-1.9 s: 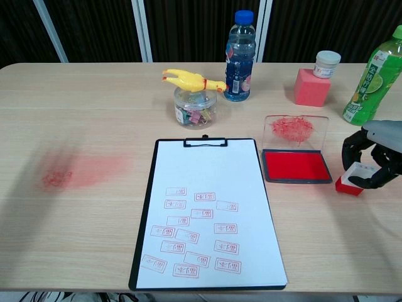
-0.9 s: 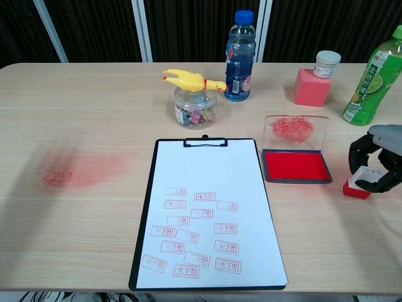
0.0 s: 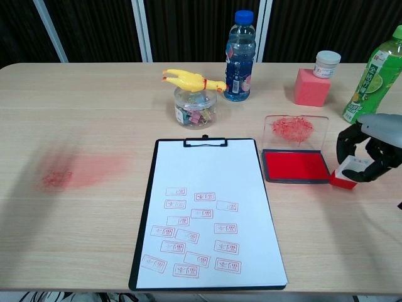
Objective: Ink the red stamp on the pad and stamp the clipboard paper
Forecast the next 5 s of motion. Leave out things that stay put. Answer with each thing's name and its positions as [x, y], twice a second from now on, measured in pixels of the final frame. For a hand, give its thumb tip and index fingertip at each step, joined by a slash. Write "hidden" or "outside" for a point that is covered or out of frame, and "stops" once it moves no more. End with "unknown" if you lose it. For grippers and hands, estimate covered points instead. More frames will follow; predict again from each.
red and white stamp: [349, 172] [305, 161] [285, 154] [287, 157] [291, 159] [293, 160] [294, 161] [295, 162] [294, 158] [284, 153] [259, 167]
red ink pad with clear lid: [296, 150] [296, 150] [296, 150] [298, 151] [302, 152] [304, 152] stops
right robot hand: [344, 172]/[341, 163] [299, 161]/[297, 151] [278, 154]/[278, 145] [281, 156]/[281, 147] [285, 159]/[285, 150] [286, 160]/[286, 151] [287, 161]/[287, 151] [287, 162]/[287, 152] [287, 158]/[287, 148] [276, 153]/[276, 143] [249, 167]/[249, 157]

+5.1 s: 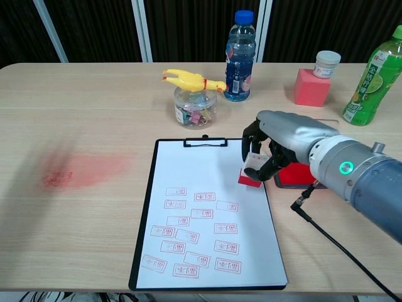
red and white stamp: [254, 170] [245, 178] [241, 182] [239, 184] [239, 185] [239, 186] [238, 186] [236, 188] [236, 170] [284, 141] [334, 152]
right robot hand: [245, 171]/[245, 160] [237, 179]/[237, 169] [233, 184]/[233, 173] [230, 186]/[230, 176] [229, 188]/[230, 177] [229, 188]/[230, 177] [229, 188]/[229, 177] [227, 190]/[227, 178] [227, 172]/[227, 161] [275, 141]/[275, 131] [324, 152]/[324, 141]

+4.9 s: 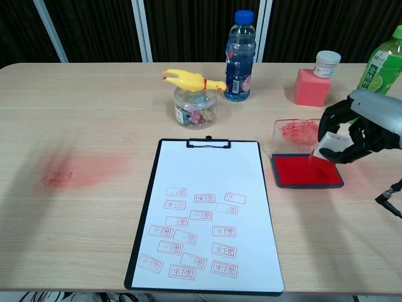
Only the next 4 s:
red and white stamp: [330, 151] [358, 160] [379, 167] [382, 175] [384, 179] [389, 189] [388, 186] stops
right robot hand: [320, 151]/[320, 140] [348, 159]/[348, 149] [370, 164]/[371, 155] [374, 172]/[376, 163] [374, 175]/[380, 167] [373, 180]/[390, 174] [372, 184]/[380, 171] [371, 187]/[369, 155] [370, 189]/[361, 135]

